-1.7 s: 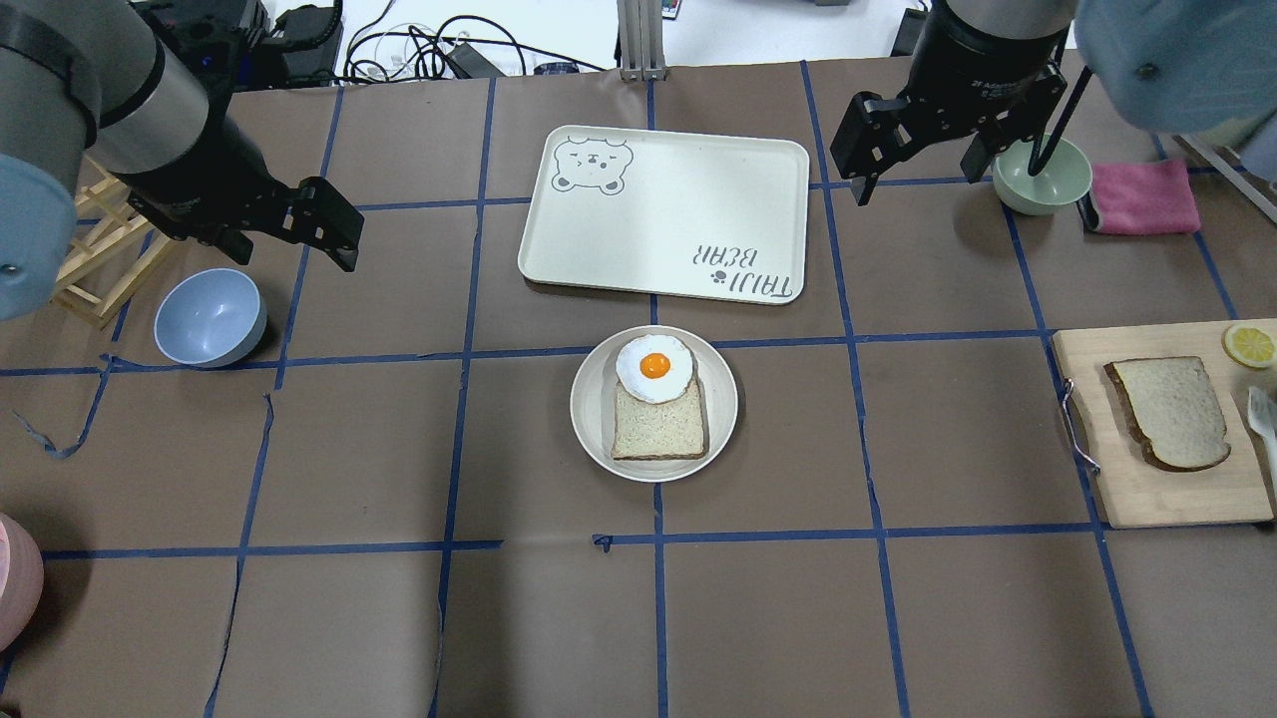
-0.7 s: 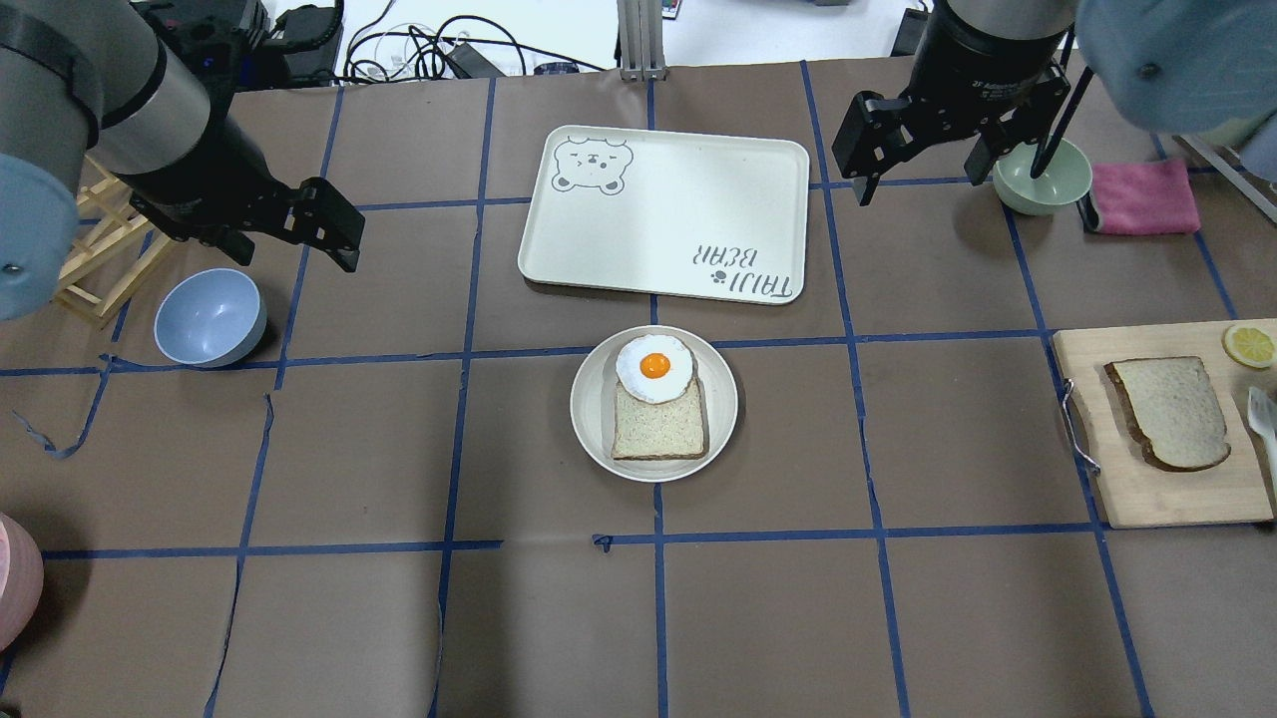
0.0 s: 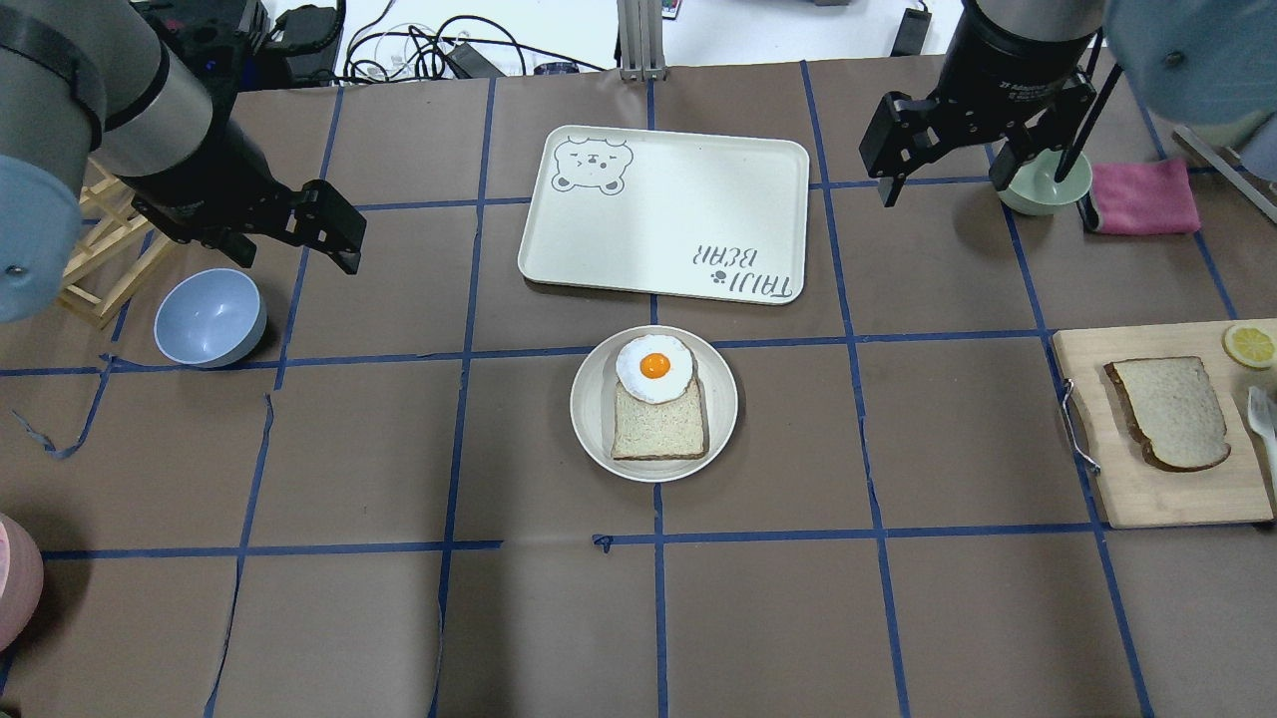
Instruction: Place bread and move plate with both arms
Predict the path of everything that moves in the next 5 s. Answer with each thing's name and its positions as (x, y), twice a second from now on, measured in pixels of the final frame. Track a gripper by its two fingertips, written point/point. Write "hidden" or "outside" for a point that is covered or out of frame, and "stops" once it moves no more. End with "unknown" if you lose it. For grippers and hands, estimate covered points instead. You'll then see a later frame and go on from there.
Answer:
dark-crusted bread slice: (1169, 411) (1169, 411) (1169, 411) (1169, 411) (1169, 411) (1169, 411) (1170, 411) (1172, 412) (1179, 413) (1162, 391) (1130, 358)
robot's right gripper: (890, 197)/(993, 183) (941, 200)/(1044, 191) (987, 205)/(1093, 197) (1056, 260)/(1158, 261) (1101, 337)/(1194, 342) (1094, 388)/(1160, 386) (1112, 405)/(1140, 402) (1124, 408)/(1127, 408) (1133, 403)/(1136, 403) (1151, 383)/(1154, 383) (1108, 336)/(1111, 335)

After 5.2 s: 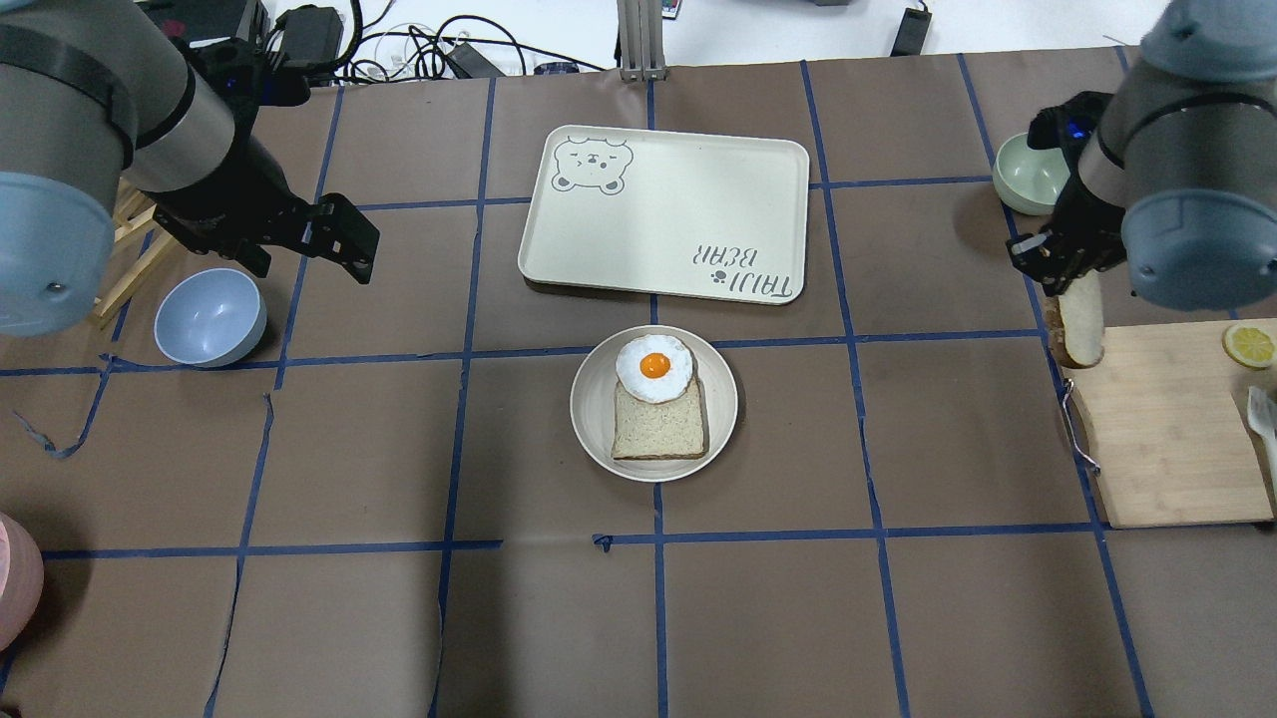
dark-crusted bread slice: (1078, 313) (825, 285) (682, 344) (678, 363) (675, 381) (671, 395) (663, 393) stops
robot's left gripper: (270, 269)/(363, 274) (270, 263)/(364, 268) (268, 251)/(362, 256) (267, 255)/(361, 260) (256, 260)/(350, 264) (257, 262)/(350, 265) (258, 261)/(350, 264) (279, 289)/(367, 291) (299, 321)/(382, 322) (345, 350)/(421, 349) (441, 357)/(511, 356)
robot's right gripper: (1051, 290)/(1054, 290) (798, 241)/(801, 240) (656, 317)/(659, 317) (646, 349)/(649, 349) (646, 356)/(649, 356) (640, 371)/(643, 371) (639, 380)/(644, 379) (580, 369)/(625, 370) (663, 261)/(746, 258) (843, 165)/(937, 154) (890, 155)/(993, 146)

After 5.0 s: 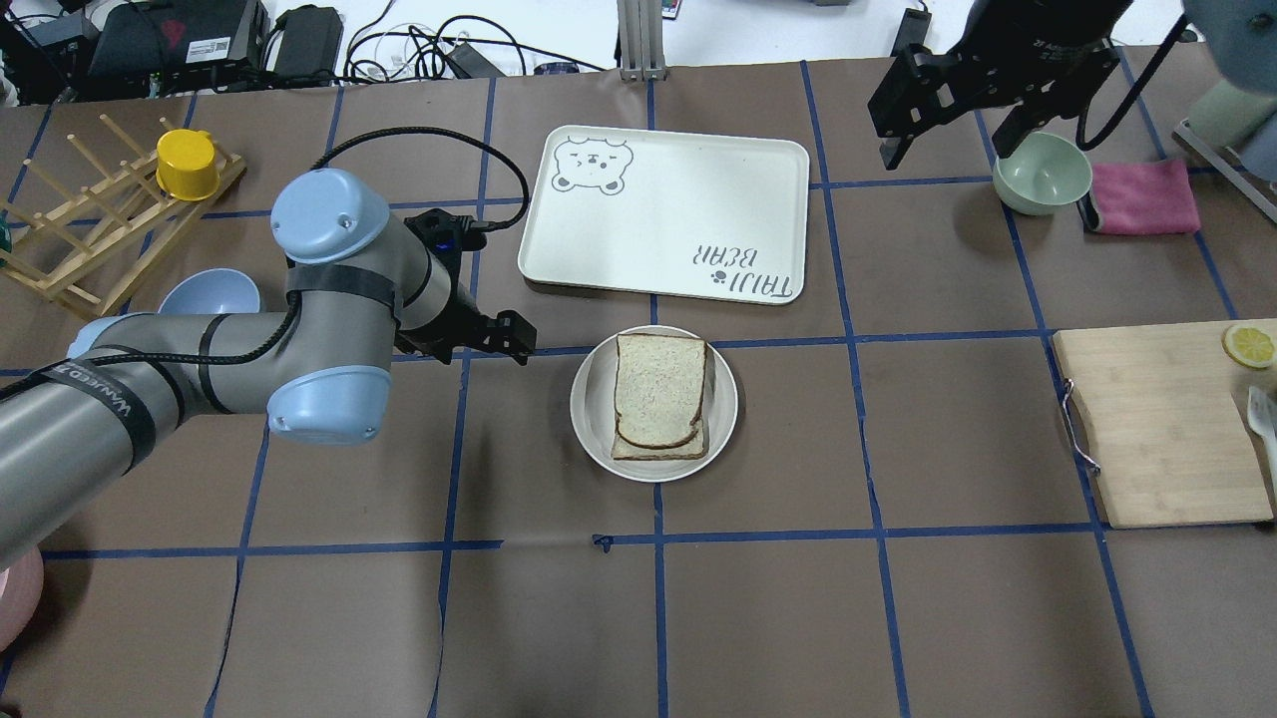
dark-crusted bread slice: (660, 391) (660, 391) (659, 391) (657, 391) (659, 387) (663, 350) (662, 280) (664, 194) (676, 178) stops
round white plate: (654, 403) (654, 403) (653, 403) (651, 403) (651, 399) (651, 366) (648, 302) (649, 219) (660, 199) (670, 207) (670, 207)
square pale bread slice: (660, 415) (660, 415) (658, 415) (656, 415) (652, 411) (653, 378) (653, 312) (657, 229) (668, 209) (676, 217) (676, 217)
robot's left gripper: (448, 357)/(517, 356) (507, 372)/(574, 375) (527, 384)/(586, 388) (545, 397)/(592, 401) (572, 392)/(577, 392) (572, 353)/(576, 353) (567, 298)/(571, 298) (571, 215)/(574, 215) (585, 198)/(588, 197) (569, 187)/(602, 177) (467, 161)/(531, 141)
robot's right gripper: (890, 159)/(993, 150) (889, 187)/(993, 179) (888, 192)/(991, 183) stops

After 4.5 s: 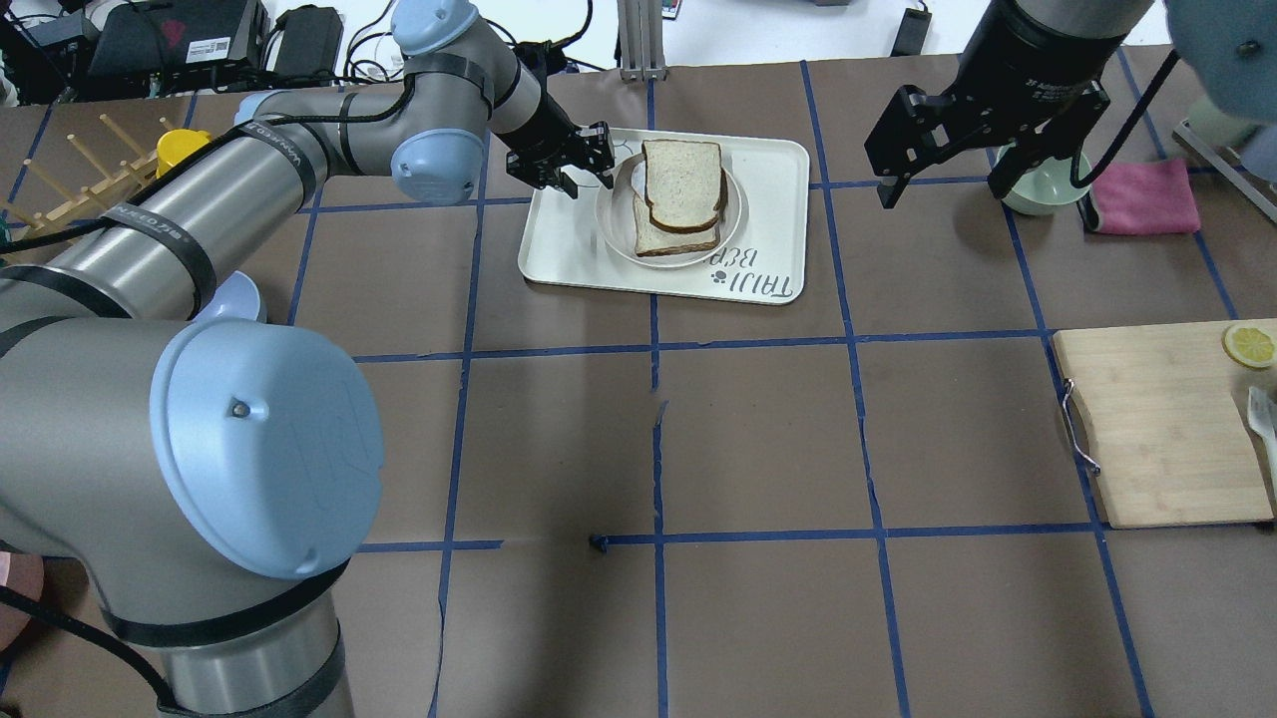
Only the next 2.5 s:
robot's left gripper: (574, 189)/(603, 181) (475, 163)/(538, 143) (379, 159)/(455, 137) (267, 206)/(359, 191) (265, 266)/(360, 253) (262, 283)/(358, 271)
robot's right gripper: (887, 199)/(989, 191) (887, 200)/(989, 191) (887, 200)/(988, 192) (887, 199)/(989, 191) (907, 188)/(1017, 184) (900, 191)/(1011, 188)

